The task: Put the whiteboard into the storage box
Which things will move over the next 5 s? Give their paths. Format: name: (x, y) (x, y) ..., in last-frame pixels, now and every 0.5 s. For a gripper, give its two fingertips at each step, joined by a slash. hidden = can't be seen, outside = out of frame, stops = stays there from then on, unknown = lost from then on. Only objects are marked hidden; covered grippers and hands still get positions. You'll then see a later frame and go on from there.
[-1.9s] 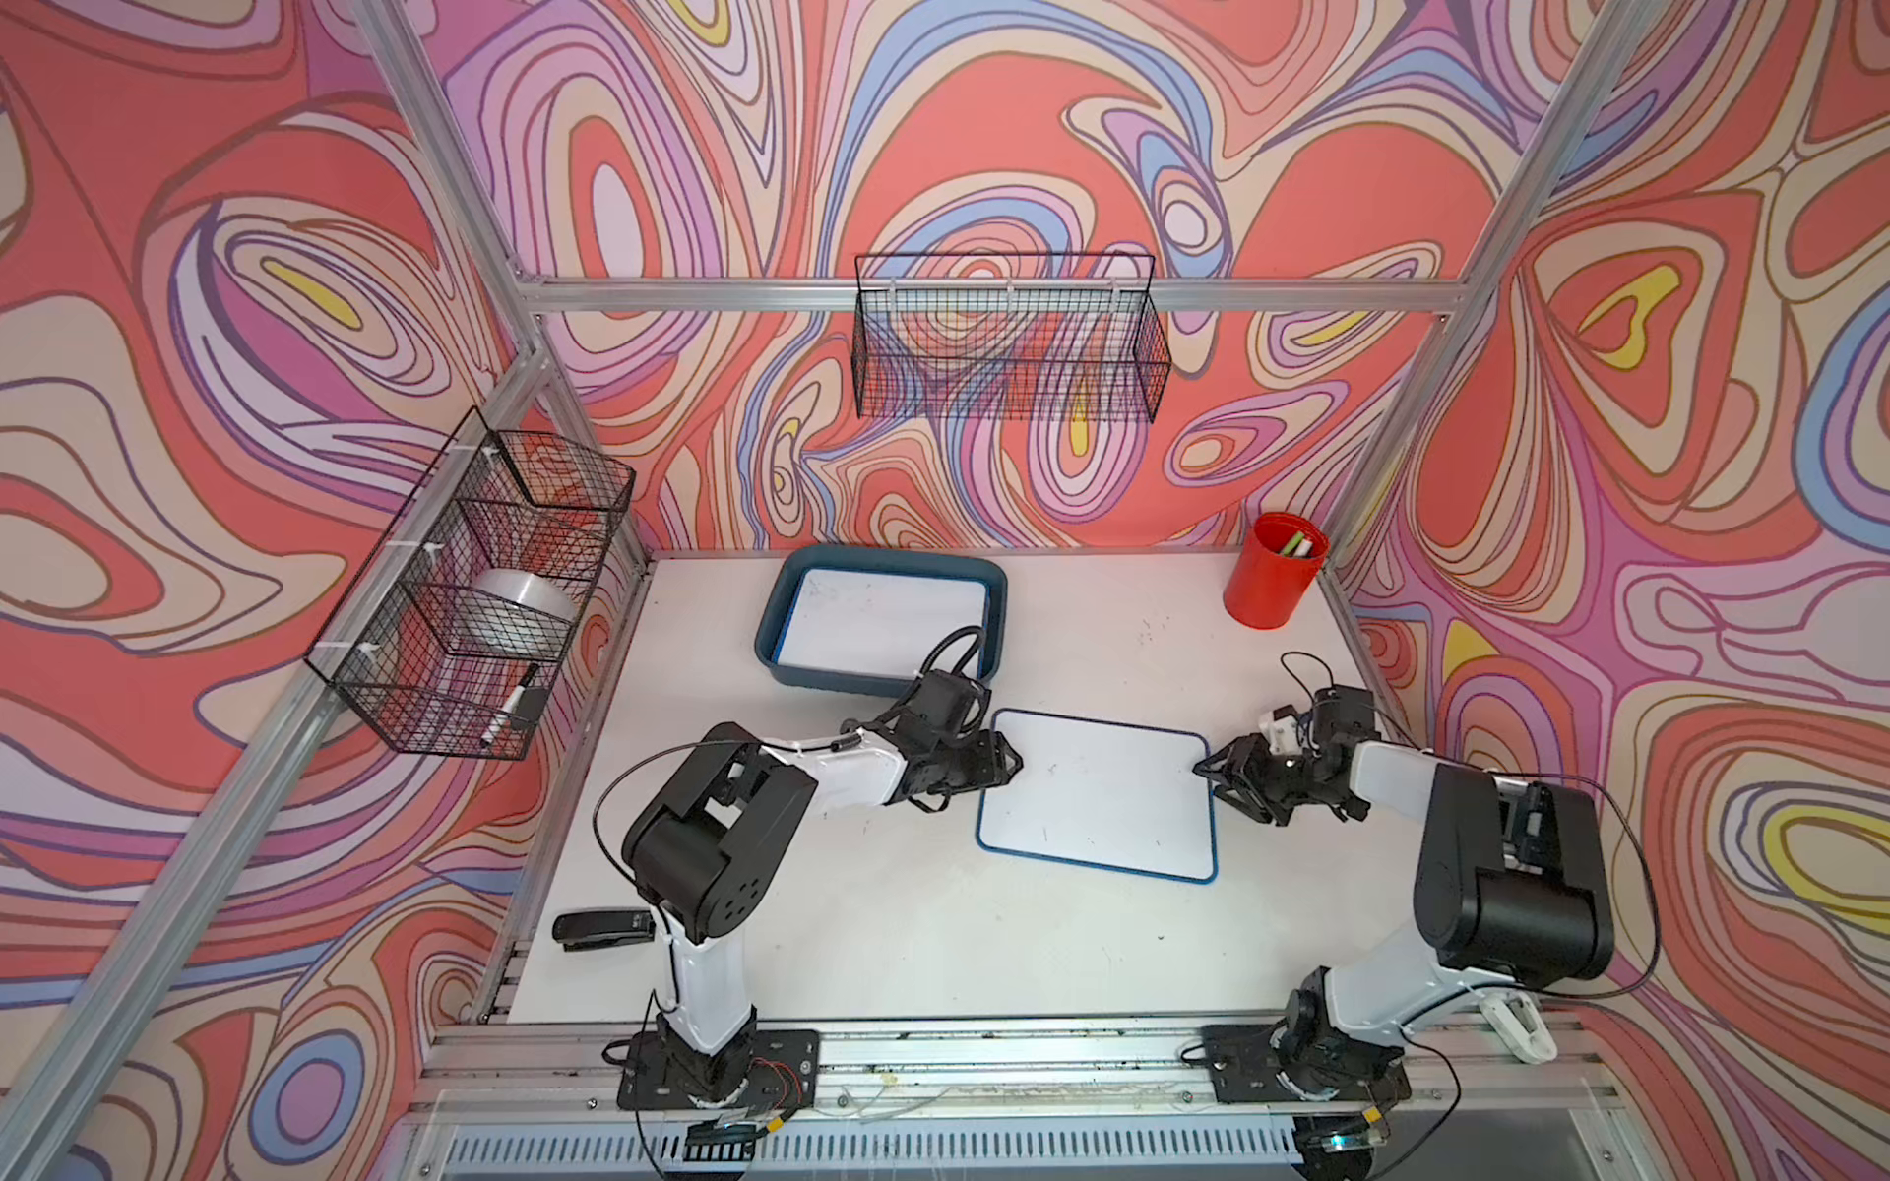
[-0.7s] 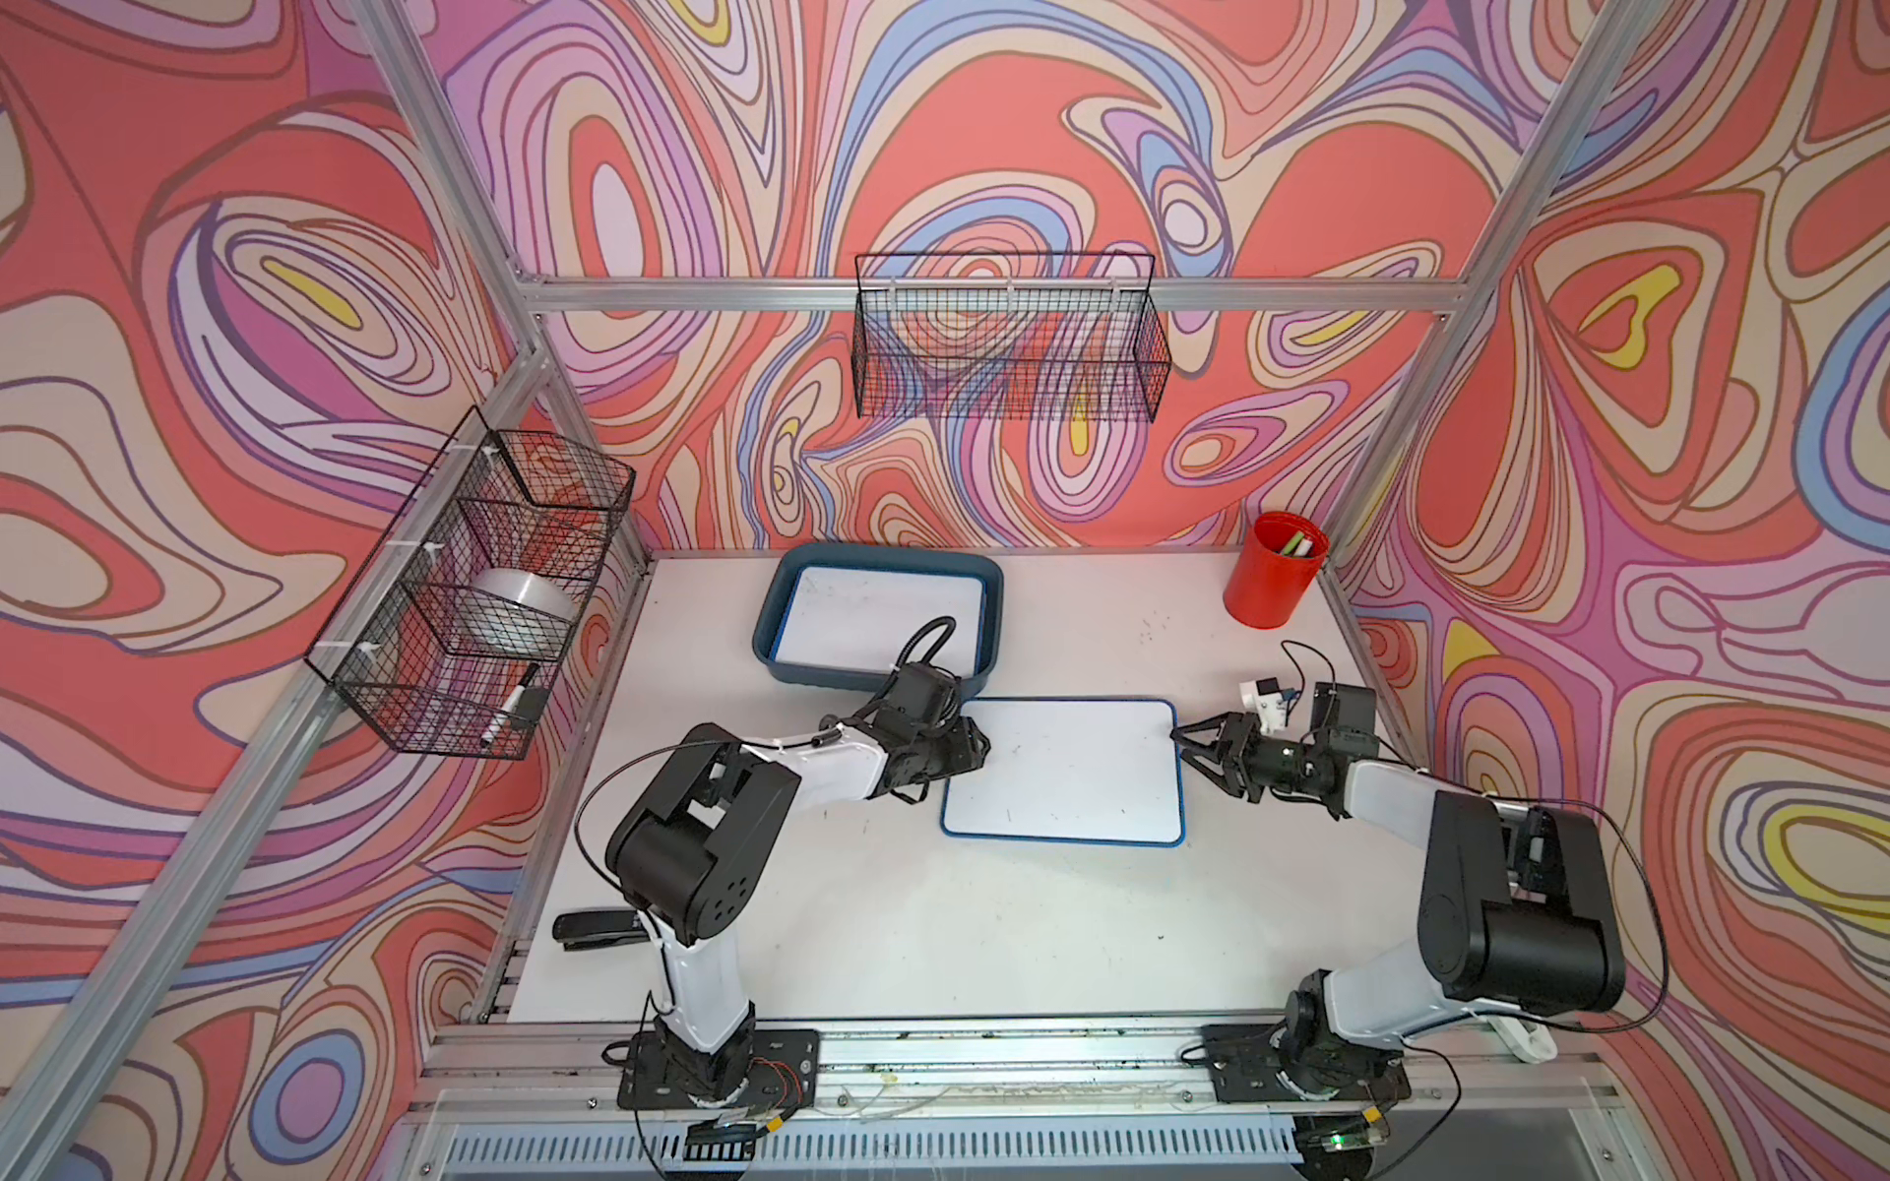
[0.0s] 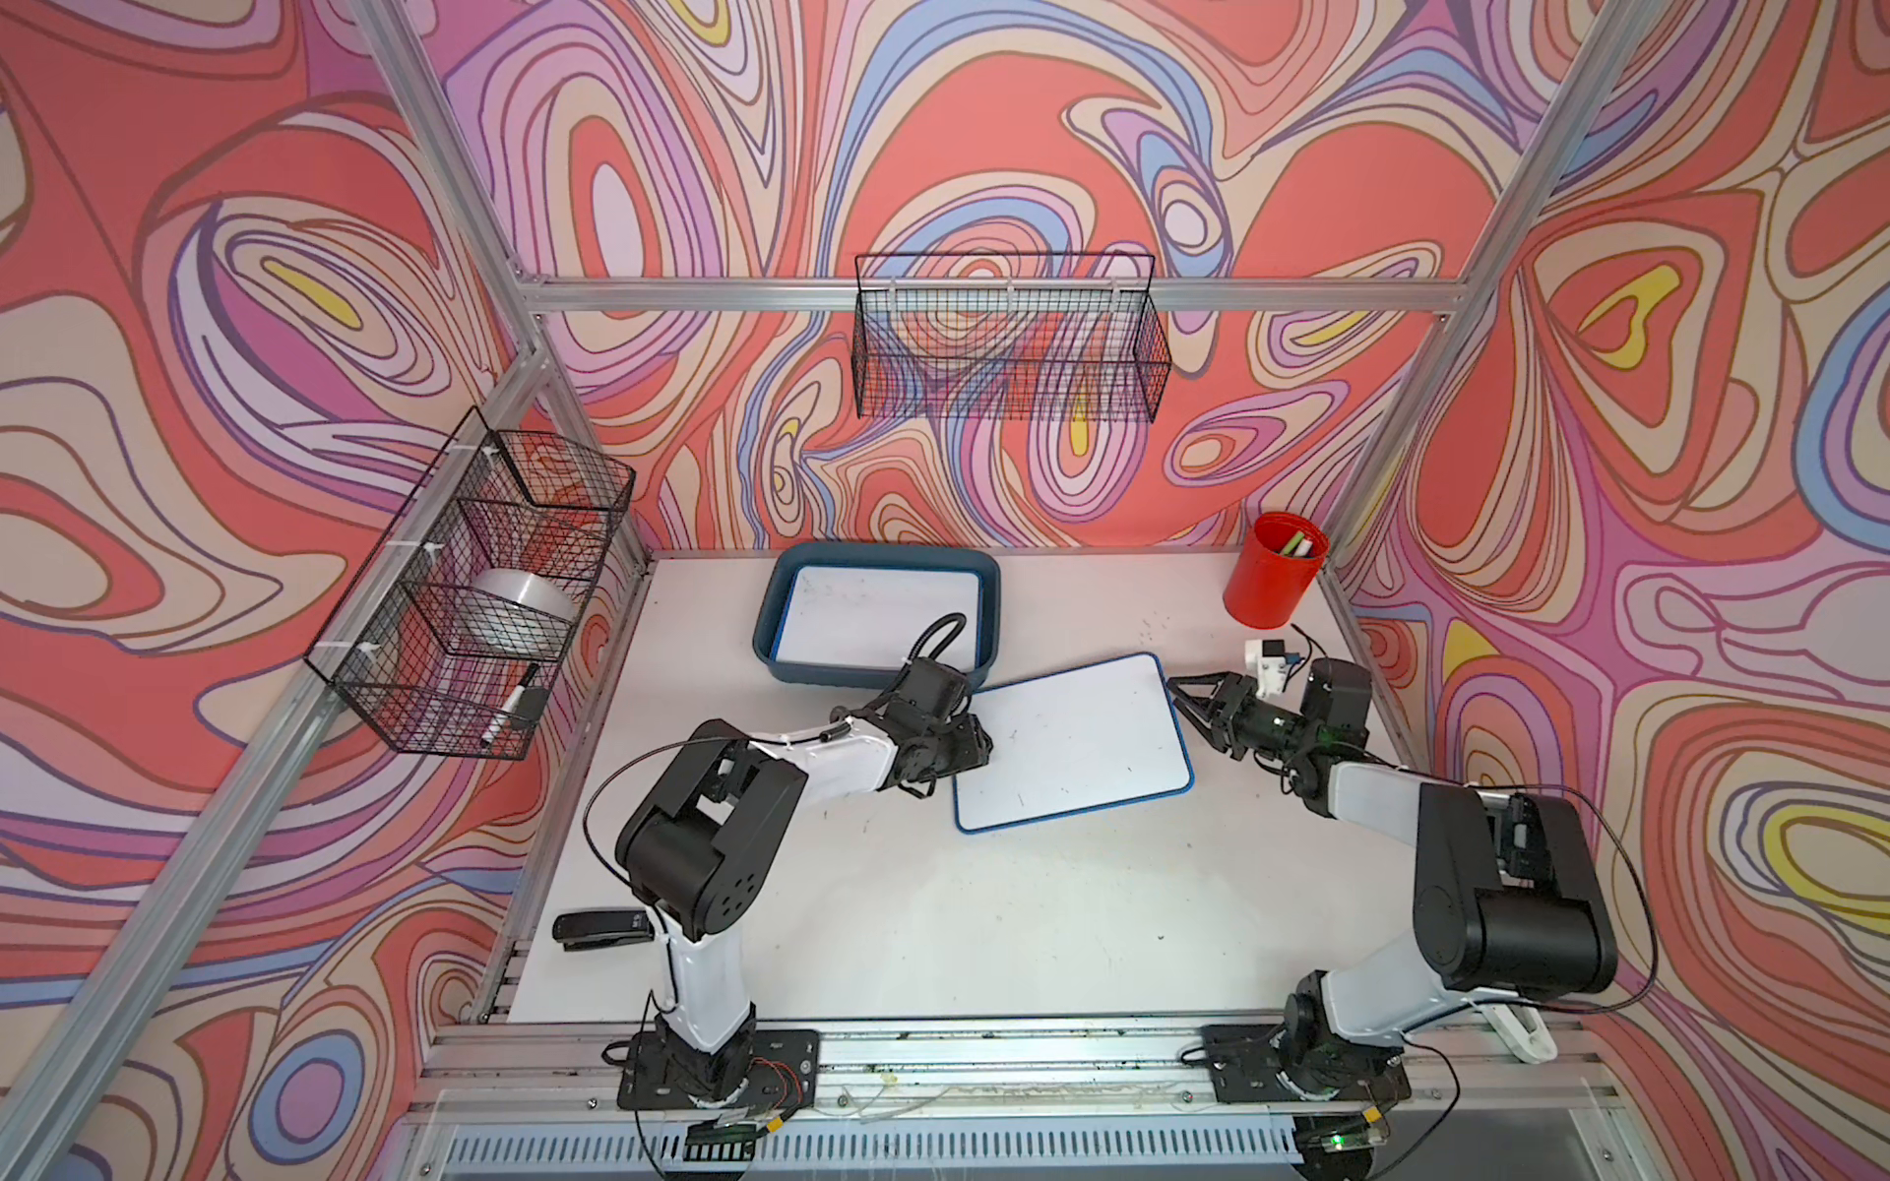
blue-framed whiteboard: (1066, 741) (1110, 744) (1110, 744) (1110, 744) (1110, 744) (1066, 743) (1053, 727) (1074, 725) (1096, 726) (1083, 726) (1071, 726)
robot's left gripper: (958, 757)/(991, 748) (1002, 775)/(1035, 767) (1007, 780)/(1040, 773) (1003, 780)/(1036, 773) (1000, 778)/(1033, 770) (954, 767)/(987, 756) (943, 762)/(977, 751) (1000, 779)/(1031, 767) stops
robot's right gripper: (1167, 682)/(1172, 700) (1116, 686)/(1118, 704) (1162, 673)/(1173, 692) (1206, 721)/(1230, 738) (1183, 717)/(1205, 733) (1142, 721)/(1159, 736) (1140, 701)/(1152, 717) (1080, 715)/(1084, 732) (1152, 680)/(1168, 697) (1178, 695)/(1203, 709) (1149, 685)/(1171, 697)

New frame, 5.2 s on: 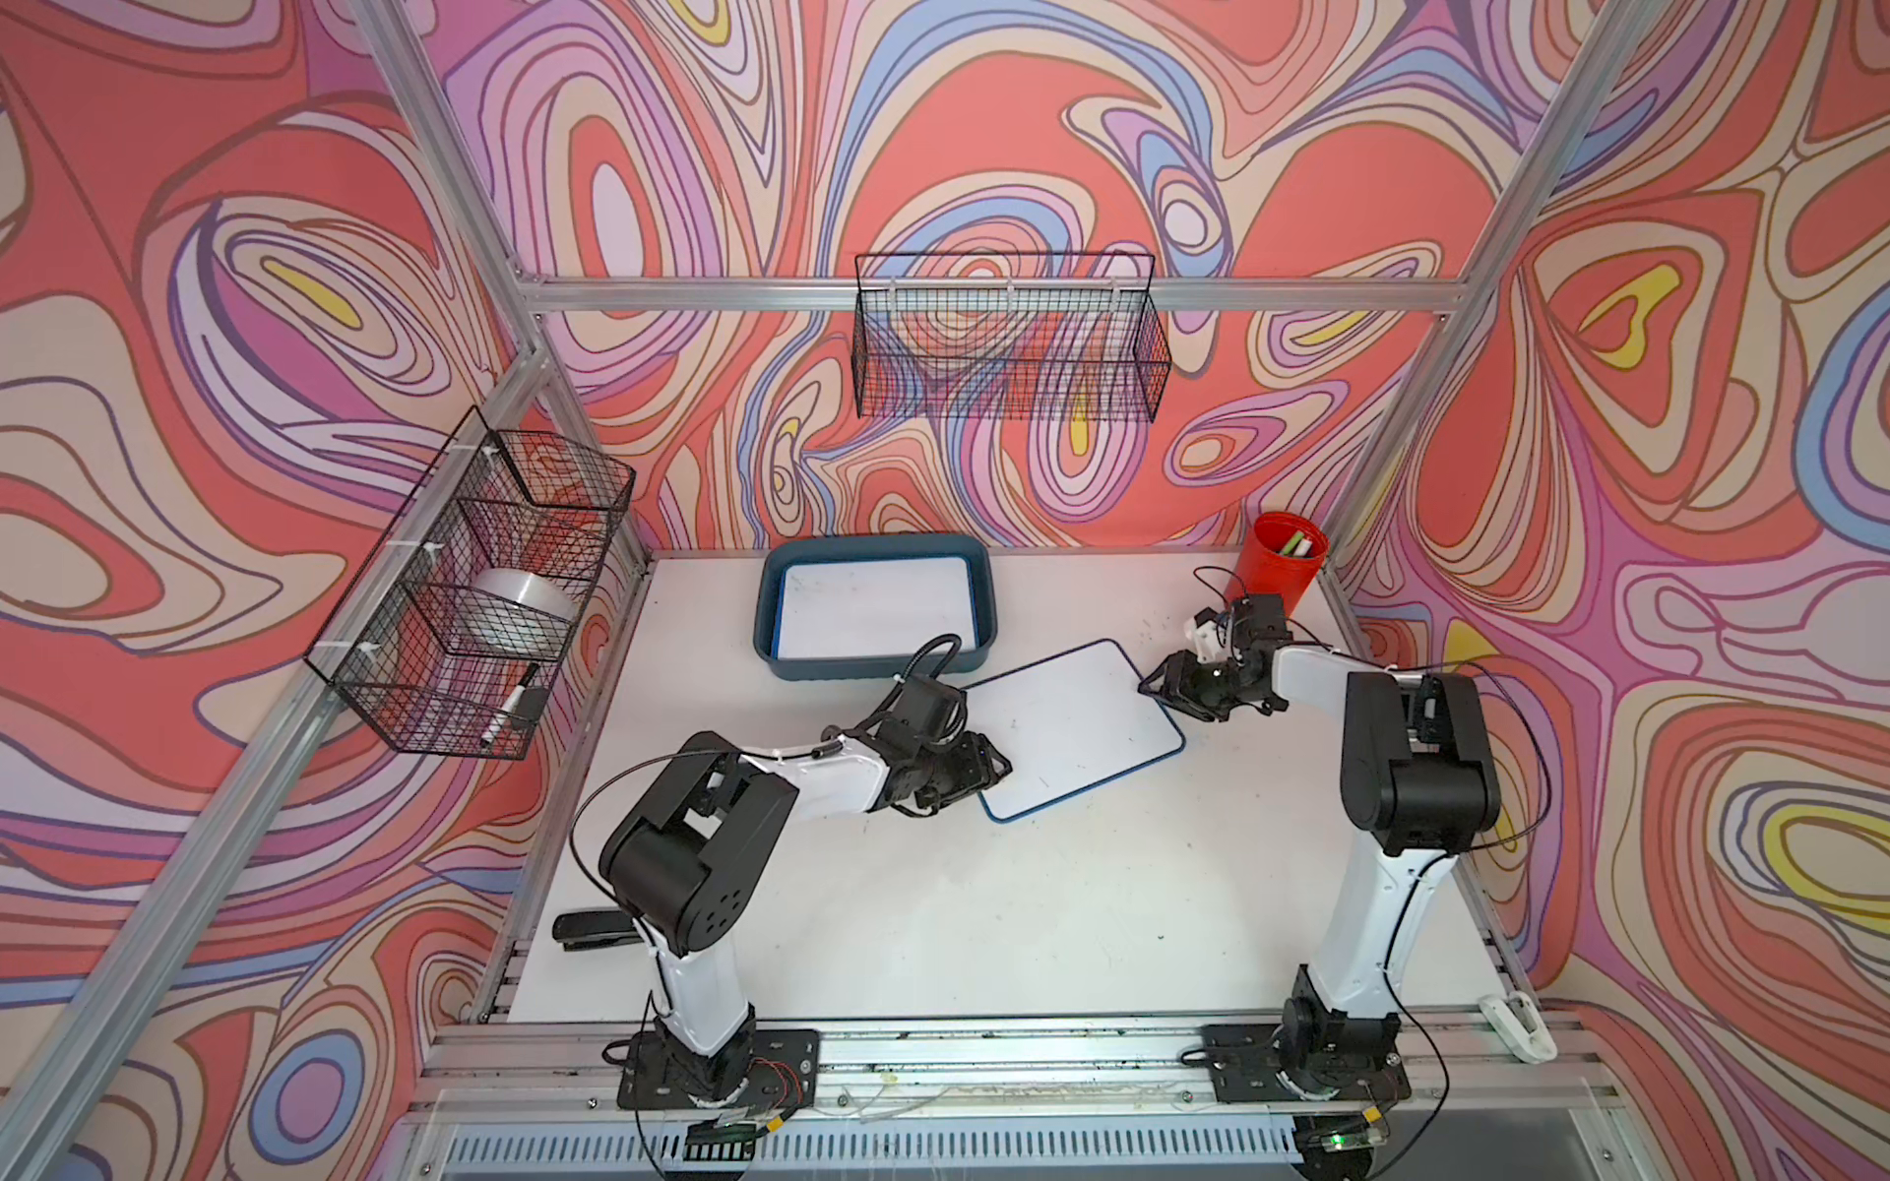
blue-framed whiteboard: (1066, 726) (1028, 759) (1010, 768) (1010, 751) (1012, 735) (1016, 714) (1021, 692) (970, 726) (918, 765) stops
robot's left gripper: (976, 786)/(1008, 771) (932, 821)/(967, 806) (910, 826)/(946, 810) (911, 792)/(945, 775) (922, 790)/(952, 771) (933, 769)/(961, 751) (955, 730)/(981, 712) (1009, 673)/(1033, 660) (950, 702)/(979, 687) (820, 768)/(855, 749) (817, 788)/(849, 768)
robot's right gripper: (1138, 690)/(1158, 703) (1102, 719)/(1120, 731) (1091, 733)/(1108, 747) (1090, 726)/(1106, 739) (1088, 713)/(1103, 726) (1088, 705)/(1102, 718) (1089, 700)/(1103, 712) (1045, 750)/(1055, 765) (1042, 749)/(1052, 764) (1041, 733)/(1060, 742) (1010, 706)/(1032, 712)

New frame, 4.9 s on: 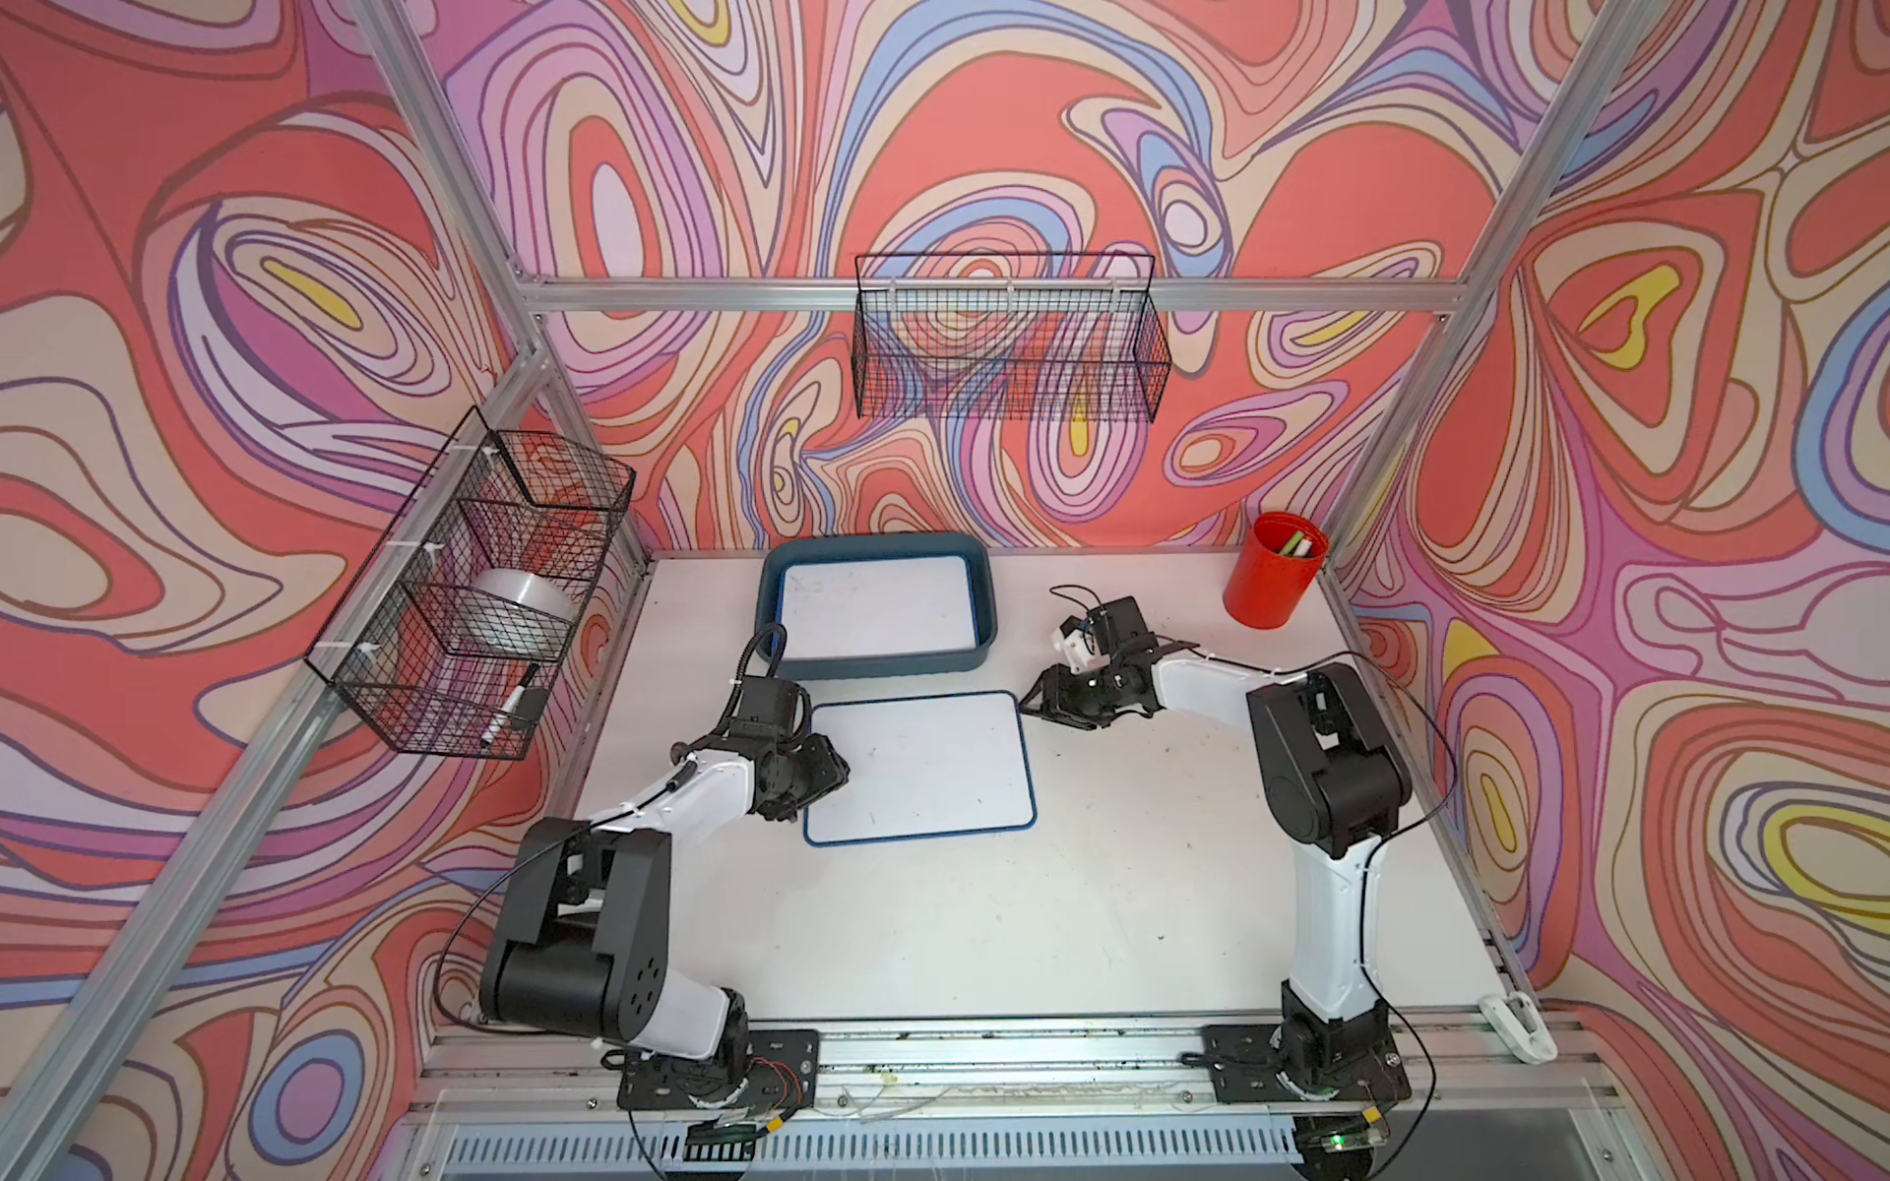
blue-framed whiteboard: (918, 765) (885, 772) (865, 777) (863, 777) (862, 777) (862, 777) (862, 777) (861, 777) (881, 778) (918, 780) (954, 782)
robot's left gripper: (809, 791)/(843, 771) (855, 769)/(885, 751) (854, 769)/(884, 751) (737, 787)/(774, 761) (799, 799)/(831, 777) (811, 787)/(848, 769) (791, 720)/(826, 710) (777, 701)/(808, 686) (788, 712)/(818, 696) (825, 763)/(858, 750) (879, 803)/(914, 792)
robot's right gripper: (1022, 709)/(1043, 716) (970, 719)/(989, 725) (961, 755)/(977, 765) (967, 750)/(987, 757) (968, 749)/(988, 755) (995, 758)/(1018, 763) (994, 804)/(1017, 809) (942, 838)/(966, 839) (921, 847)/(945, 847) (950, 822)/(973, 828) (1009, 770)/(1032, 780)

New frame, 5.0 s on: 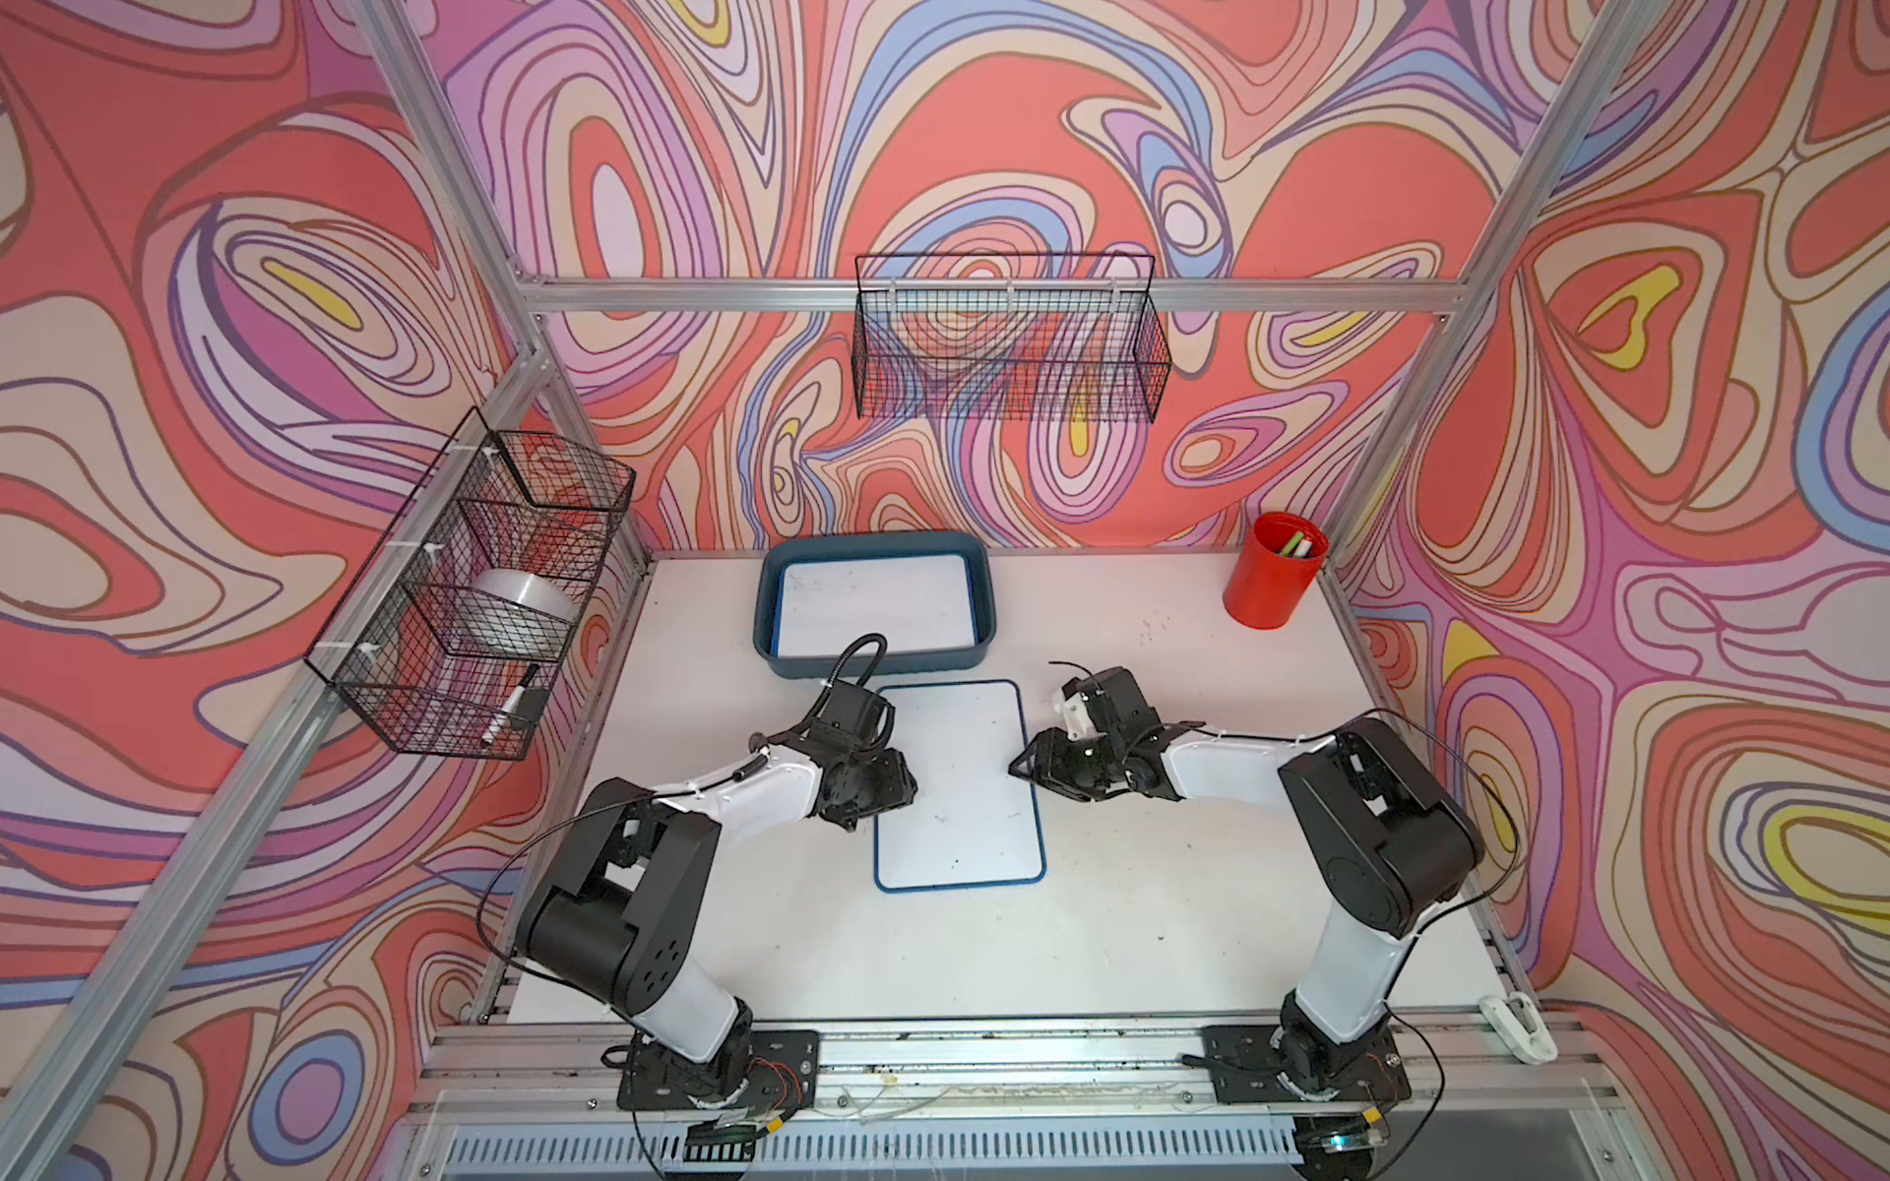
blue-framed whiteboard: (954, 782) (954, 781) (956, 779) (997, 769) (1063, 757) (1116, 748) (1113, 754) (1100, 767) (1062, 783) (1049, 783) (1044, 772)
robot's left gripper: (879, 803)/(914, 792) (882, 802)/(917, 791) (883, 803)/(919, 790) (891, 800)/(926, 786) (992, 816)/(1023, 801) (1017, 830)/(1047, 815) (1008, 803)/(1039, 785) (1013, 790)/(1045, 768) (965, 785)/(995, 762) stops
robot's right gripper: (1009, 770)/(1032, 780) (1012, 769)/(1031, 782) (1015, 765)/(1030, 783) (1023, 742)/(1037, 759) (991, 749)/(999, 764) (1068, 724)/(1085, 737) (1153, 686)/(1179, 696) (1115, 711)/(1139, 719) (1091, 745)/(1112, 754) (1086, 737)/(1105, 750) (1082, 704)/(1097, 716)

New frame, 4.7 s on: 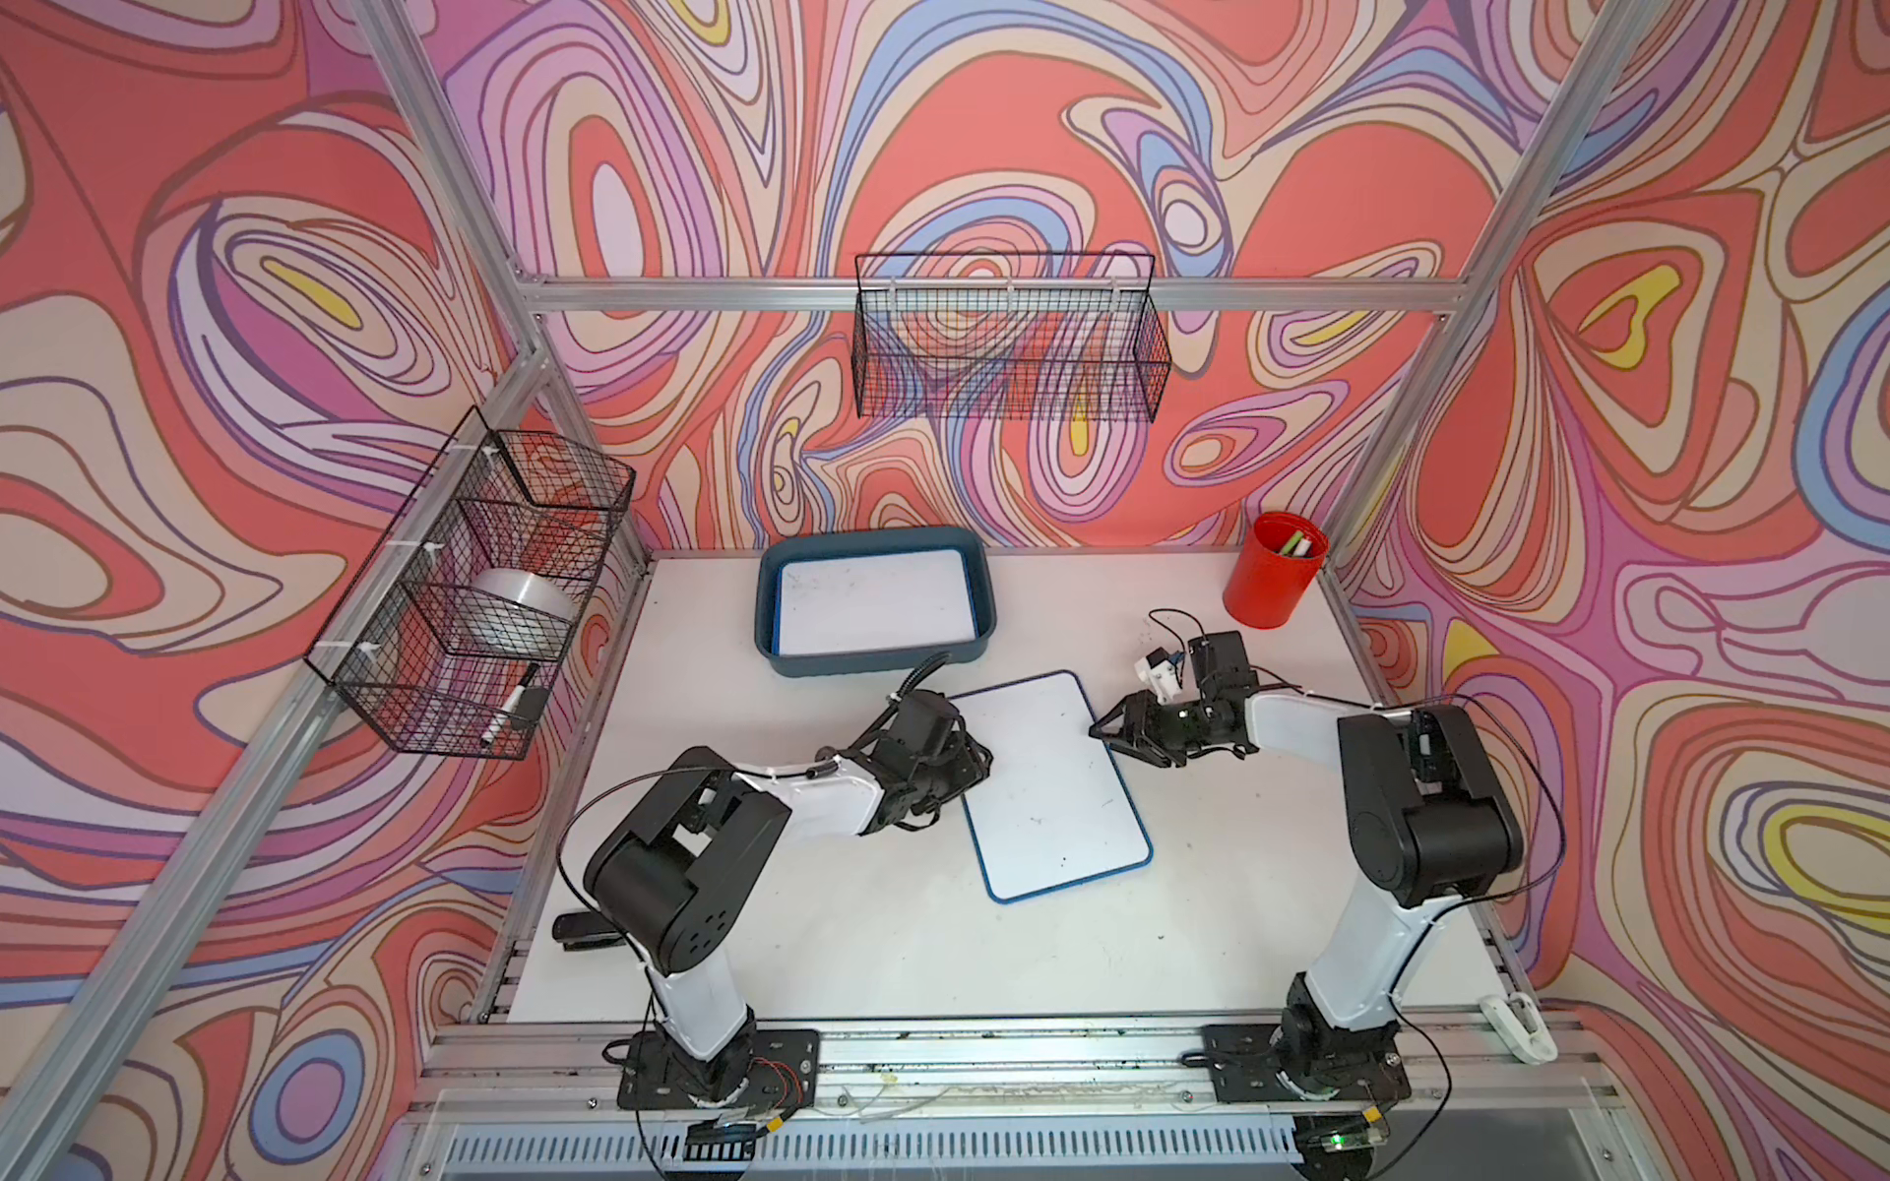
blue-framed whiteboard: (1048, 782) (1042, 766) (1042, 756) (1053, 748) (1060, 741) (1062, 738) (1057, 742) (1042, 753) (1013, 741) (970, 697) (927, 652)
robot's left gripper: (961, 782)/(991, 763) (959, 784)/(990, 764) (959, 783)/(989, 762) (974, 786)/(1002, 762) (995, 799)/(1022, 776) (1008, 802)/(1034, 779) (1007, 802)/(1034, 780) (960, 797)/(988, 776) (860, 775)/(890, 753) (825, 797)/(857, 774) (791, 804)/(823, 779)
robot's right gripper: (1086, 732)/(1104, 745) (1079, 694)/(1092, 706) (1078, 688)/(1088, 699) (1079, 666)/(1086, 676) (1082, 657)/(1088, 667) (1086, 656)/(1091, 670) (1075, 672)/(1084, 680) (1068, 724)/(1070, 725) (1063, 681)/(1064, 682) (1011, 645)/(1012, 647) (962, 631)/(962, 633)

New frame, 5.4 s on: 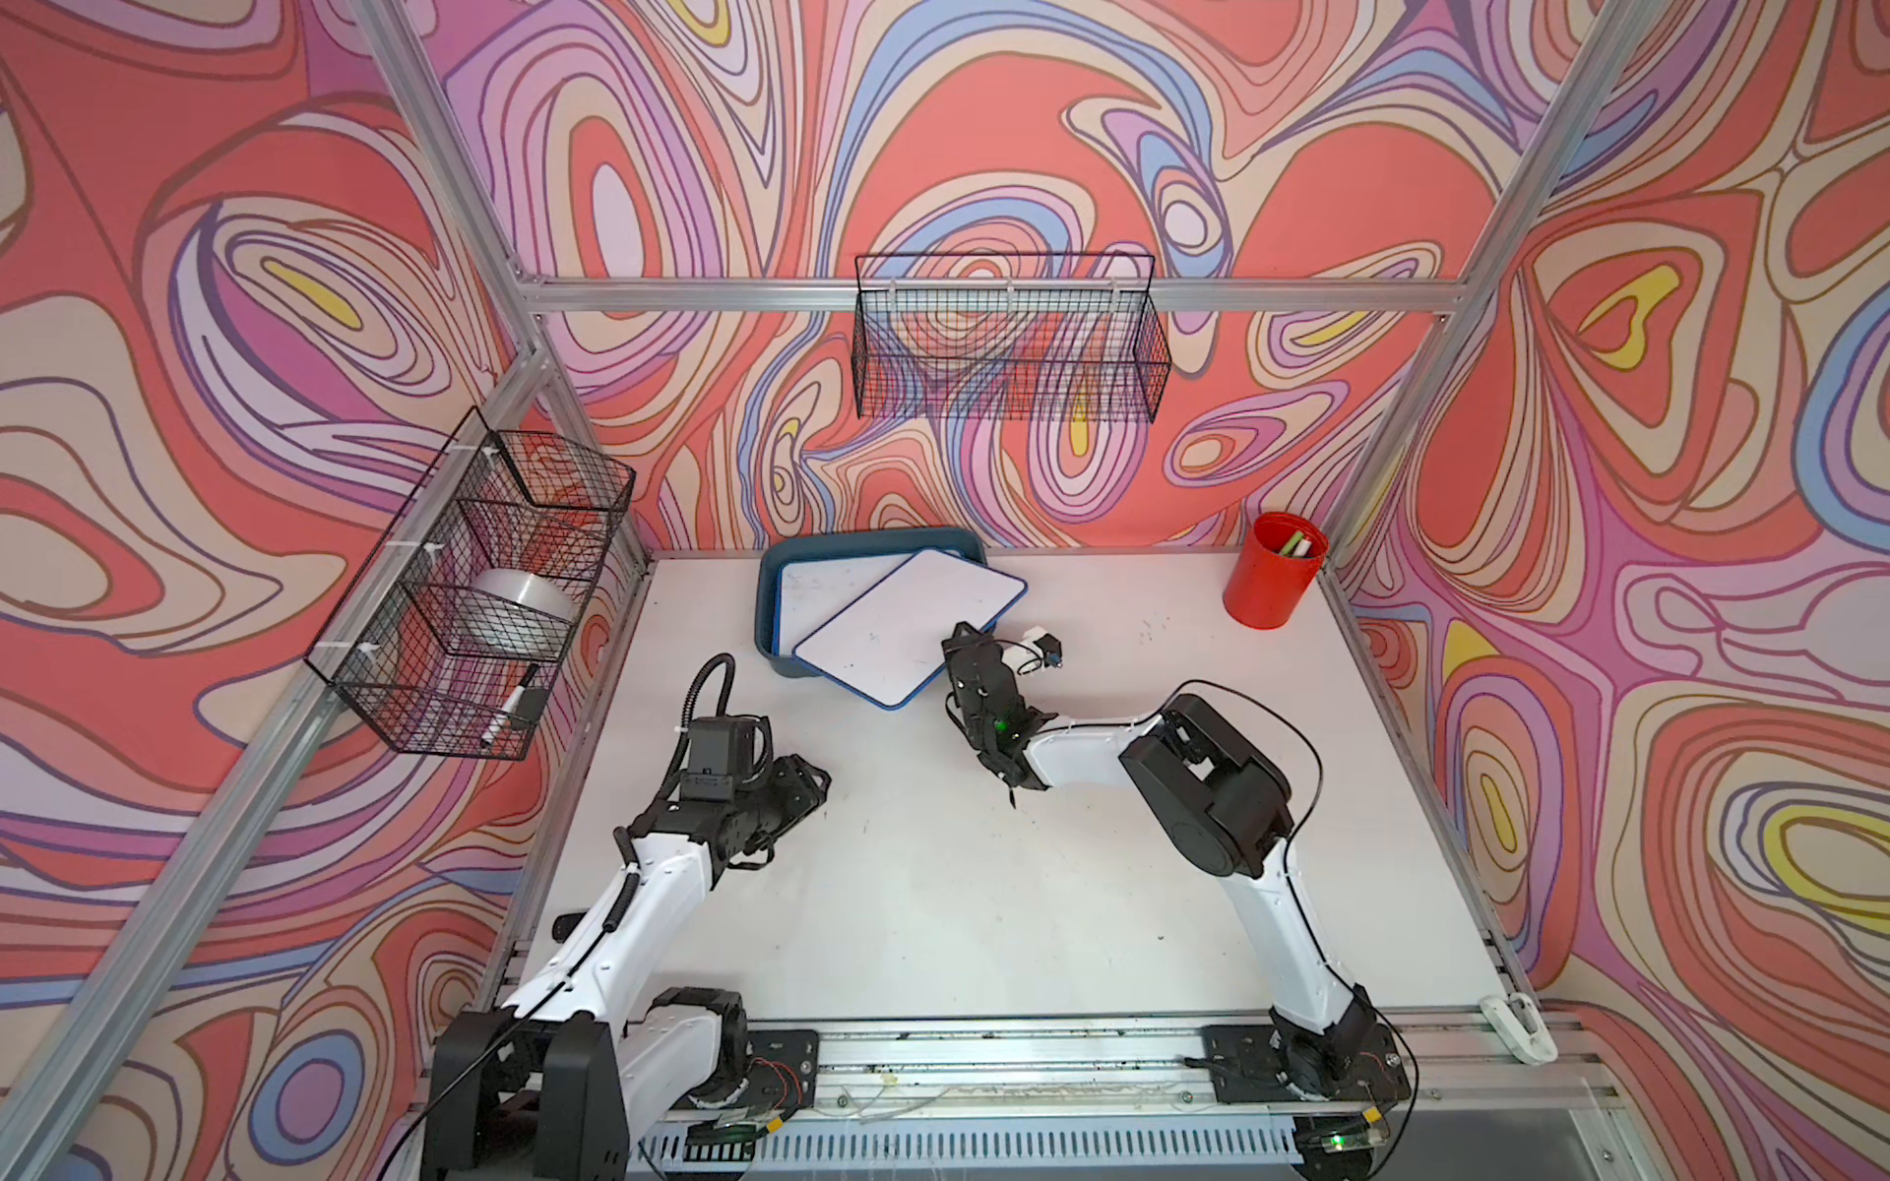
blue-framed whiteboard: (907, 626) (886, 608) stops
robot's left gripper: (792, 806)/(823, 781) (776, 807)/(806, 781) (772, 814)/(802, 786) (764, 817)/(791, 788) (758, 810)/(786, 781) (736, 793)/(767, 763) (682, 786)/(721, 763) (673, 754)/(740, 725) (714, 729)/(782, 719) (726, 716)/(794, 712) (730, 714)/(798, 712)
robot's right gripper: (964, 622)/(964, 624) (923, 600)/(928, 613) (861, 612)/(874, 628) (858, 603)/(874, 620) (871, 612)/(893, 634) (899, 658)/(929, 671) (1094, 656)/(1138, 654) (1236, 700)/(1284, 712) (1208, 688)/(1254, 693) stops

